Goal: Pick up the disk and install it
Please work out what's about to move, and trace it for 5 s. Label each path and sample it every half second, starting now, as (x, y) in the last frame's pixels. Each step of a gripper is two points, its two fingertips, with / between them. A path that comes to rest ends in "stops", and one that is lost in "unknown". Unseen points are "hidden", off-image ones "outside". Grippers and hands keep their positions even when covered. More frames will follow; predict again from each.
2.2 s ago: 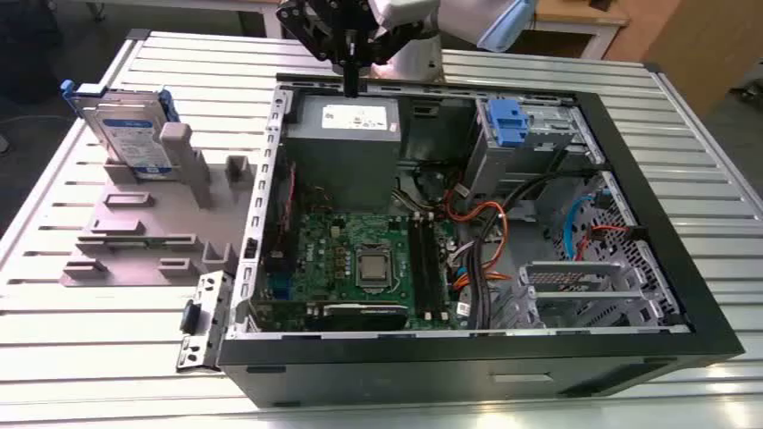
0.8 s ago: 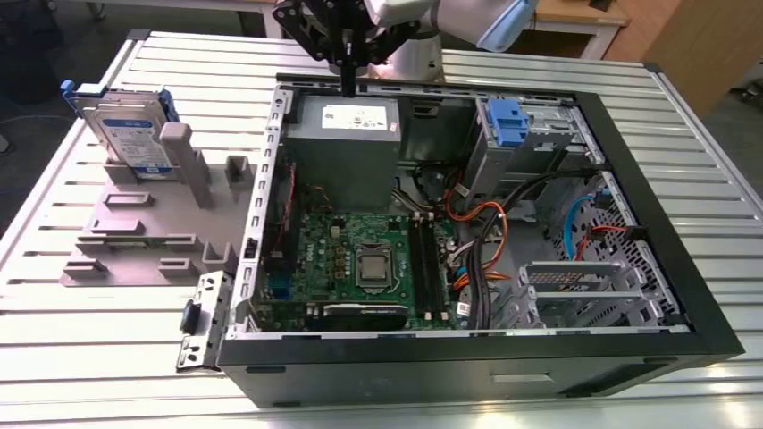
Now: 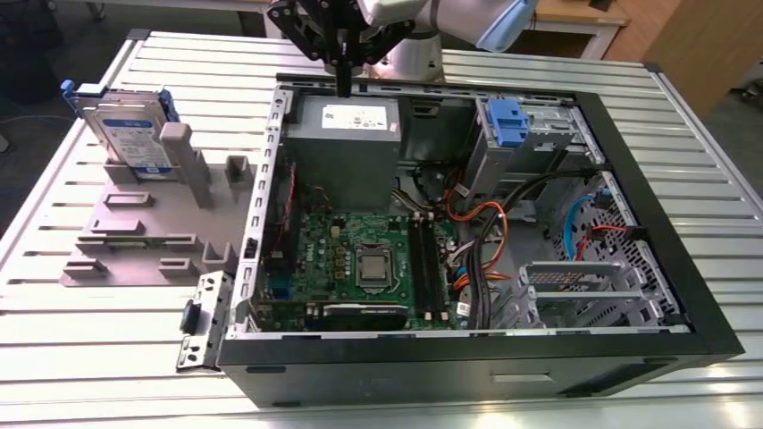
gripper: (346, 92)/(345, 92) (345, 92)/(344, 92) (340, 93)/(339, 93) (339, 93)/(338, 93) (337, 93)/(337, 93) (335, 93)/(334, 93) (333, 93)/(333, 93) (332, 93)/(332, 93) (327, 93)/(327, 93) (317, 90)/(317, 90) (309, 90)/(309, 90)

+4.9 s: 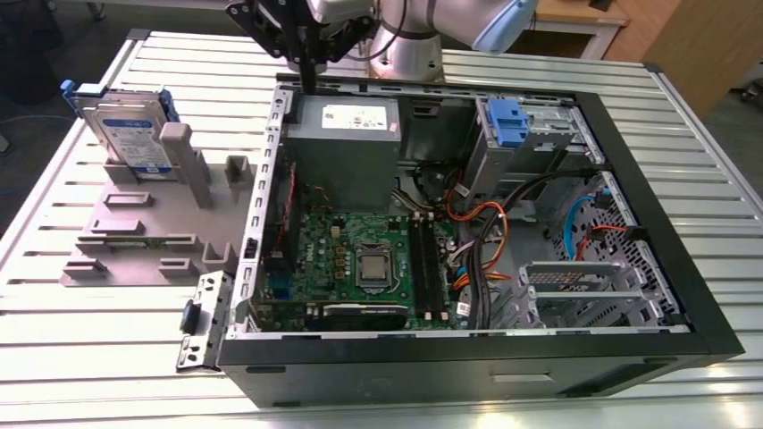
gripper: (311, 90)/(310, 90) (305, 90)/(305, 90) (303, 90)/(303, 90) (302, 90)/(302, 90) (301, 90)/(300, 90) (300, 90)/(300, 90) (299, 90)/(298, 90) stops

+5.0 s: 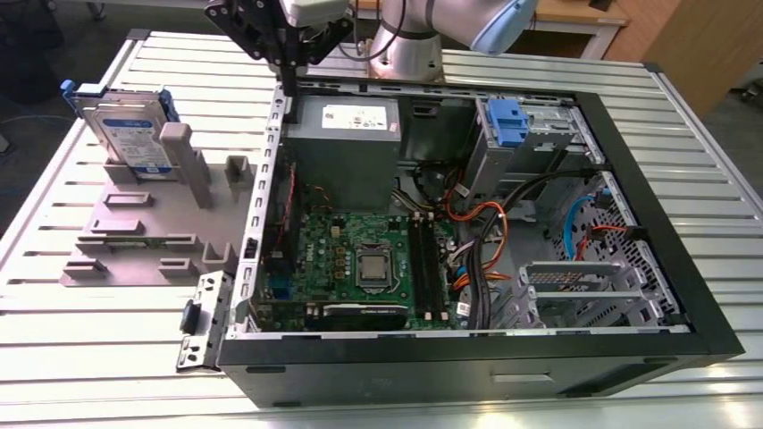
gripper: (294, 92)/(293, 91) (293, 92)/(292, 92) (291, 92)/(291, 92) (289, 93)/(289, 93) (289, 93)/(288, 93) (286, 93)/(286, 93) (284, 93)/(284, 93) stops

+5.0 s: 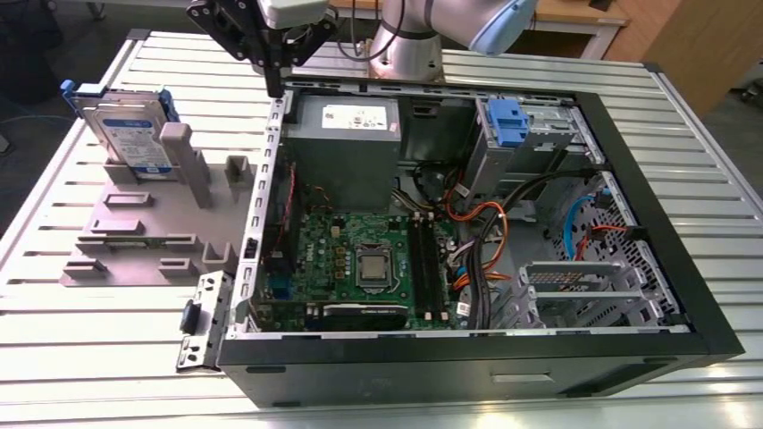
gripper: (279, 92)/(278, 92) (278, 92)/(277, 92) (275, 92)/(274, 92) (273, 92)/(273, 92) (269, 92)/(269, 92) (267, 91)/(266, 91) stops

